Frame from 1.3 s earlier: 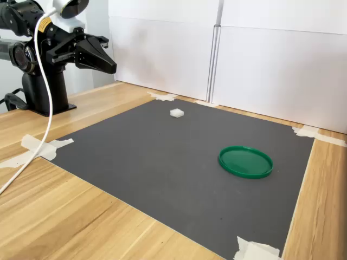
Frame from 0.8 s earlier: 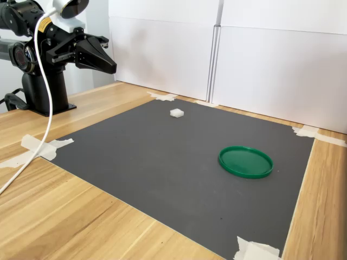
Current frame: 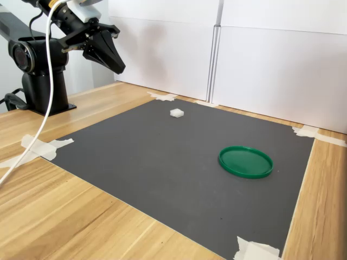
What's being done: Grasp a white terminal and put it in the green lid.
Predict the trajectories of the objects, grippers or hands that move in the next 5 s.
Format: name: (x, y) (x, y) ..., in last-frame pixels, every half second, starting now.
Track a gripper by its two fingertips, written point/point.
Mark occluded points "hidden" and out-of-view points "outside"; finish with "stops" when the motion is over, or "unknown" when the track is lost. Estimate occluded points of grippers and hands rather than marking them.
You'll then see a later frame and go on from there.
black robot gripper: (123, 68)/(121, 71) (137, 65)/(138, 67) (152, 61)/(154, 62) (163, 58)/(166, 60) (159, 69)/(169, 72) (155, 79)/(172, 85) (156, 97)/(174, 103) (162, 96)/(180, 102) (168, 100)/(186, 106) (168, 106)/(184, 112) (169, 111)/(182, 117)

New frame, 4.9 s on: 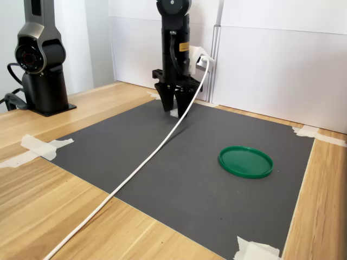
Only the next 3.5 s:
white terminal block: (177, 113) (179, 108) (201, 88) (242, 86) (243, 121) (245, 151) (245, 156) (245, 156)
black robot gripper: (168, 110)/(183, 116) (173, 109)/(183, 113) (195, 89)/(206, 92) (234, 89)/(248, 91) (236, 122)/(249, 128) (238, 147)/(254, 155) (247, 135)/(272, 147) (268, 53)/(275, 50)

